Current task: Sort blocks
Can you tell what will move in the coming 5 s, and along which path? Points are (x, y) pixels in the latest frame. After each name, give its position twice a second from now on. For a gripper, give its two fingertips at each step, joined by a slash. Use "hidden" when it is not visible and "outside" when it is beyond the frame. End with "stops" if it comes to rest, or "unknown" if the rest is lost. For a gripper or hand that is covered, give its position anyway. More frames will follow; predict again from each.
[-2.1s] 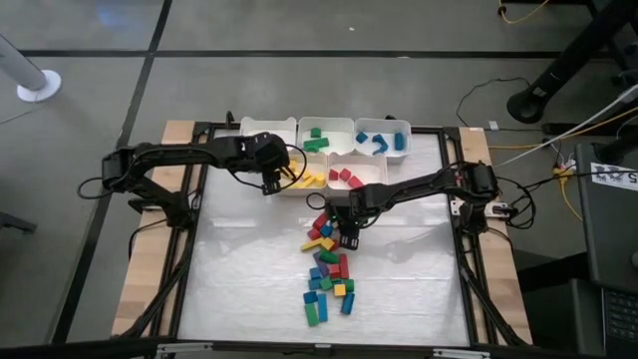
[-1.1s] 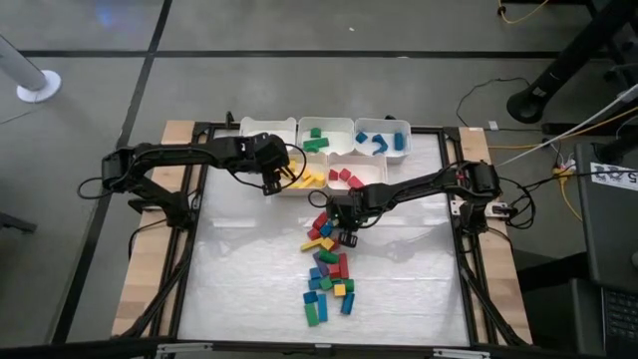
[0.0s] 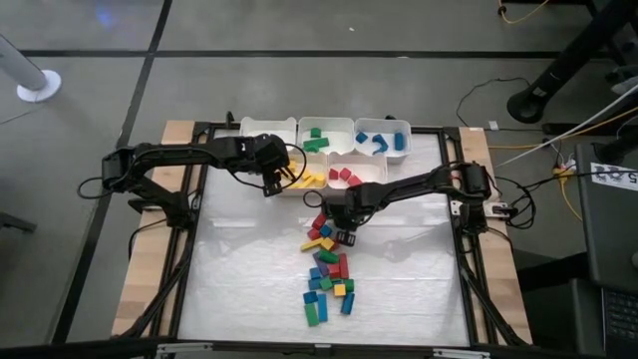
long yellow block: (312, 243) (312, 243) (312, 243) (312, 243) (312, 243) (312, 243) (312, 243) (303, 230) (287, 198) (287, 179) (289, 181)
robot's left gripper: (278, 161)/(281, 172) (278, 161)/(281, 172) (280, 167)/(284, 177) (295, 198)/(299, 209) (305, 232)/(307, 244) (305, 239)/(308, 250) (305, 241)/(306, 247) (299, 239)/(299, 242) (283, 183)/(283, 187) (281, 158)/(282, 164) (280, 157)/(282, 167)
robot's right gripper: (343, 222)/(344, 220) (354, 189)/(355, 186) (382, 136)/(384, 133) (380, 131)/(383, 126) (379, 132)/(384, 124) (379, 132)/(385, 125) (367, 150)/(372, 145) (355, 179)/(358, 172) (341, 209)/(343, 199) (326, 239)/(328, 228) (326, 249)/(328, 238)

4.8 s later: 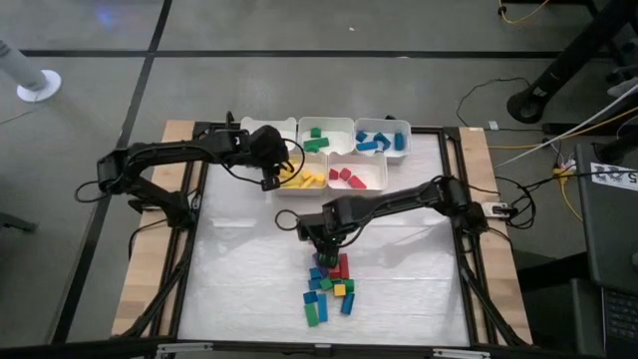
small yellow cube: hidden hidden hidden hidden hidden (305, 172) (302, 171) (291, 175) stops
robot's left gripper: (281, 157)/(282, 167) (280, 157)/(282, 167) (280, 157)/(282, 167) (278, 157)/(280, 167) (253, 163)/(256, 173) (250, 190)/(256, 199) (265, 218)/(272, 226) (295, 223)/(301, 230) (315, 229)/(316, 240) stops
robot's right gripper: (324, 247)/(327, 236) (330, 250)/(332, 239) (332, 249)/(334, 242) (335, 235)/(336, 227) (320, 188)/(321, 180) (316, 166)/(317, 159) (314, 169)/(316, 157) (335, 175)/(336, 163) (340, 175)/(341, 162) stops

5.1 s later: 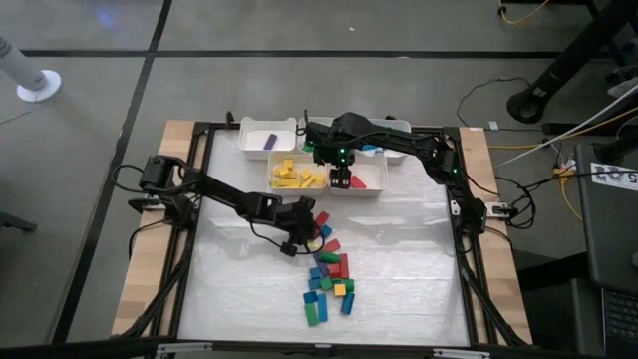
red cube: (312, 233) (312, 233) (312, 233) (312, 233) (313, 233) (321, 203) (332, 176) (336, 177) stops
robot's left gripper: (318, 228)/(314, 238) (317, 236)/(312, 246) (317, 229)/(313, 238) (314, 232)/(311, 240) (314, 231)/(312, 238) (325, 196)/(324, 204) (338, 172)/(338, 181) (339, 159)/(340, 174) (327, 170)/(328, 185) (317, 222)/(314, 237) (310, 248)/(306, 263)
robot's right gripper: (340, 175)/(342, 163) (340, 175)/(342, 163) (342, 175)/(344, 163) (352, 171)/(355, 158) (358, 181)/(364, 169) (360, 220)/(367, 206) (347, 256)/(354, 243) (337, 279)/(343, 265) (343, 297)/(343, 280) stops

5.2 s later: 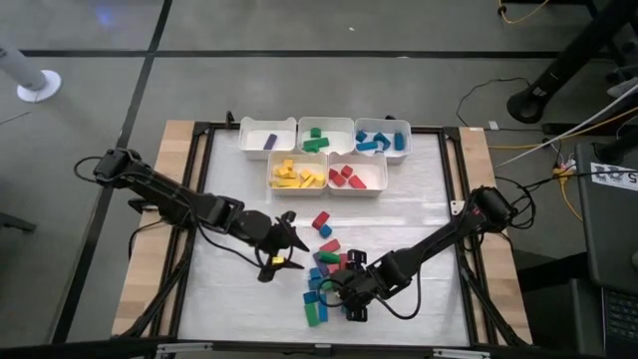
robot's left gripper: (309, 252)/(304, 267) (308, 253)/(304, 268) (299, 259)/(294, 274) (267, 261)/(262, 276) (262, 259)/(256, 274) (262, 257)/(256, 272) (268, 254)/(262, 269) (279, 253)/(272, 268) stops
robot's right gripper: (340, 297)/(341, 281) (337, 298)/(338, 283) (336, 305)/(337, 297) (311, 261)/(311, 251) (298, 174)/(301, 165) (301, 168)/(305, 160) (312, 184)/(318, 178) (341, 264)/(350, 258) (344, 307)/(355, 304) (334, 311)/(344, 310) (345, 304)/(356, 303)

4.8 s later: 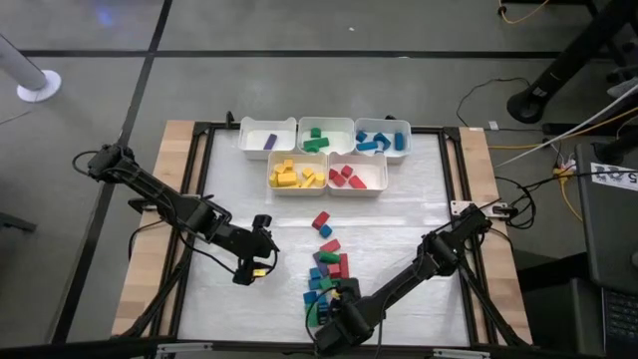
blue cylinder block: hidden hidden hidden hidden (375, 133) (380, 139) (388, 149) (391, 152) (391, 152) hidden hidden
robot's left gripper: (279, 251)/(274, 266) (279, 251)/(274, 266) (279, 251)/(275, 266) (286, 245)/(281, 261) (292, 227)/(289, 242) (294, 218)/(294, 232) (317, 241)/(316, 256) (324, 298)/(319, 313) (320, 303)/(311, 315) (317, 308)/(306, 319) (312, 309)/(303, 317)
robot's right gripper: (342, 307)/(353, 306) (344, 306)/(354, 306) (344, 288)/(352, 287) (328, 203)/(335, 198) (352, 141)/(358, 137) (379, 140)/(388, 135) (389, 139)/(399, 132) (392, 126)/(403, 118) (385, 136)/(395, 127) (374, 164)/(381, 153) (367, 186)/(372, 173)

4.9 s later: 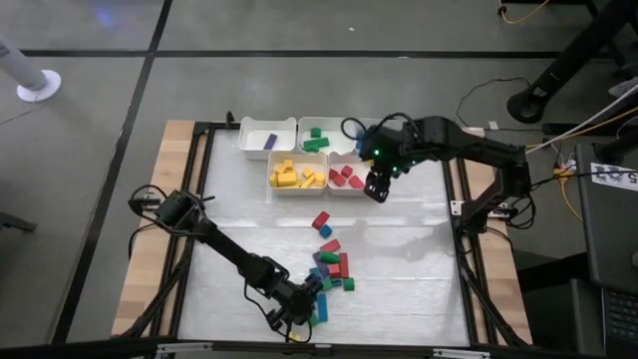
green rectangular block: (311, 314) (312, 313) (319, 273) (319, 226) (318, 179) (317, 142) stops
robot's left gripper: (313, 309)/(304, 317) (309, 309)/(306, 316) (327, 268)/(327, 276) (322, 149)/(326, 156) (310, 125)/(316, 134) (303, 136)/(310, 147) (299, 159)/(303, 171) (302, 165)/(305, 178) (301, 167)/(305, 179) (287, 182)/(289, 195) (260, 196)/(260, 209)
robot's right gripper: (367, 182)/(373, 169) (367, 200)/(372, 186) (381, 203)/(386, 188) (382, 223)/(388, 208) (352, 246)/(361, 234) (331, 282)/(343, 275) (317, 306)/(329, 301) (316, 309)/(328, 304) (323, 305)/(327, 304) (331, 298)/(336, 296) (335, 244)/(340, 240)

